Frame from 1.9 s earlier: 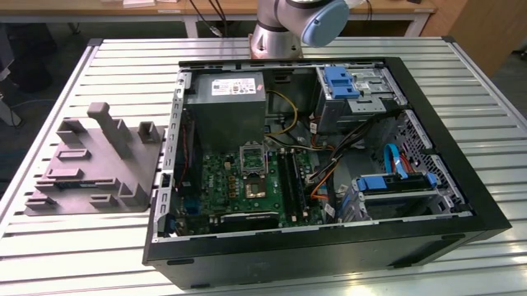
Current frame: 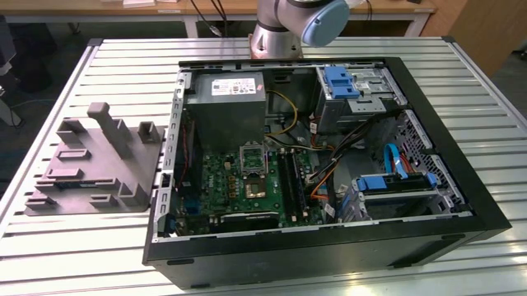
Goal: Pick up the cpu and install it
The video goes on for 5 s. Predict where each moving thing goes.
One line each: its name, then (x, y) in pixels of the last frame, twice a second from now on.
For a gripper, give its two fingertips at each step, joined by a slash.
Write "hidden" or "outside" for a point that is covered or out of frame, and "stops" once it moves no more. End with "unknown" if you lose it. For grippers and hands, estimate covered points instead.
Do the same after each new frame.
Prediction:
gripper: (15, 98)/outside (17, 97)/outside (17, 97)/outside (18, 97)/outside (19, 97)/outside (20, 97)/outside (21, 97)/outside (22, 97)/outside stops

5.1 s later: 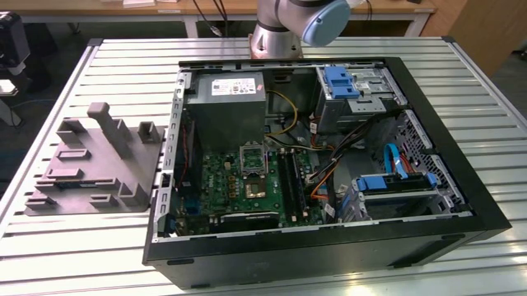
square silver CPU: (4, 87) (5, 87) (12, 87) (20, 87) (22, 87) (25, 87) (29, 87) (35, 86) (41, 85) (45, 85) (48, 85)
gripper: (27, 97)/(0, 98) (28, 97)/(1, 98) (35, 96)/(8, 98) (43, 96)/(16, 97) (44, 96)/(17, 97) (48, 96)/(21, 97) (52, 95)/(25, 97) (56, 93)/(30, 95) (63, 93)/(37, 94) (69, 93)/(42, 94) (70, 92)/(44, 94)

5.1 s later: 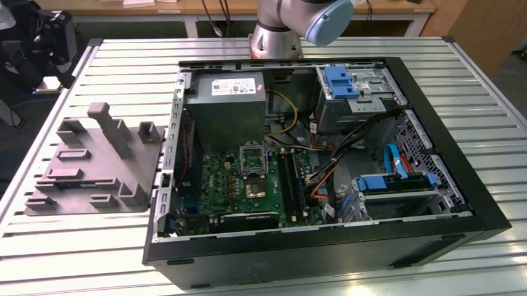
square silver CPU: (49, 85) (49, 85) (50, 85) (53, 85) (56, 85) (59, 84) (61, 84) (63, 84) (65, 84) stops
gripper: (70, 92)/(44, 94) (70, 92)/(44, 94) (71, 92)/(45, 94) (74, 92)/(48, 93) (77, 92)/(51, 93) (80, 92)/(53, 93) (82, 92)/(55, 93) (84, 92)/(58, 93) stops

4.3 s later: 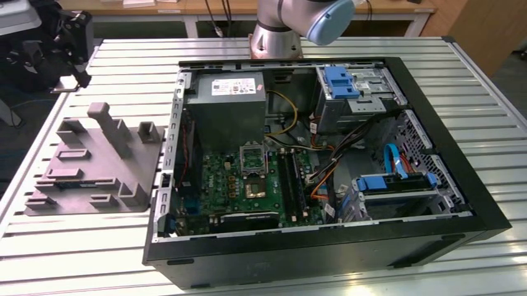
square silver CPU: (67, 84) (68, 84) (69, 84) (70, 84) (72, 84) (73, 84) (75, 84) (77, 84) (78, 84) stops
gripper: (87, 92)/(60, 93) (87, 92)/(60, 93) (88, 91)/(62, 93) (90, 91)/(64, 93) (92, 91)/(65, 93) (93, 91)/(67, 92) (95, 91)/(69, 92) (96, 91)/(70, 92) (97, 91)/(71, 92) stops

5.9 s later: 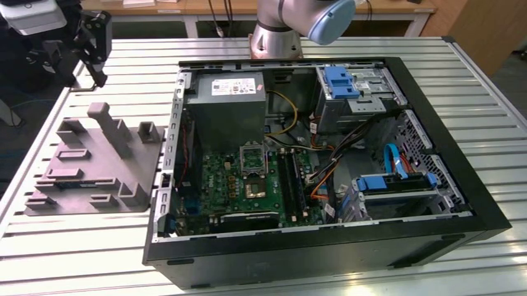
square silver CPU: (83, 83) (85, 83) (86, 83) (87, 83) (89, 83) (89, 83) (91, 83) (93, 83) (94, 83) stops
gripper: (103, 91)/(77, 92) (104, 91)/(78, 92) (105, 91)/(79, 92) (106, 90)/(80, 92) (107, 90)/(81, 92) (108, 90)/(82, 92) (109, 90)/(83, 92) (111, 90)/(85, 91) (113, 90)/(87, 91) stops

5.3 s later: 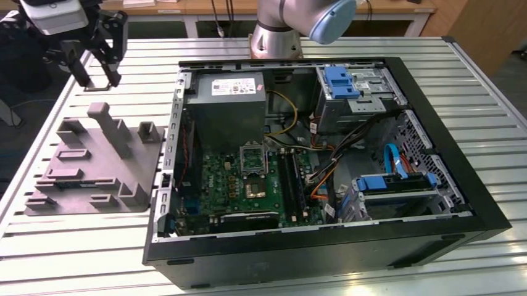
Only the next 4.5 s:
square silver CPU: (98, 83) (99, 83) (101, 83) (102, 83) (103, 83) (105, 83) (107, 83) (109, 83) (111, 83) (114, 83)
gripper: (117, 90)/(91, 91) (118, 90)/(92, 91) (119, 90)/(93, 91) (120, 90)/(94, 91) (122, 90)/(96, 91) (123, 89)/(97, 91) (125, 89)/(99, 91) (128, 89)/(102, 90) stops

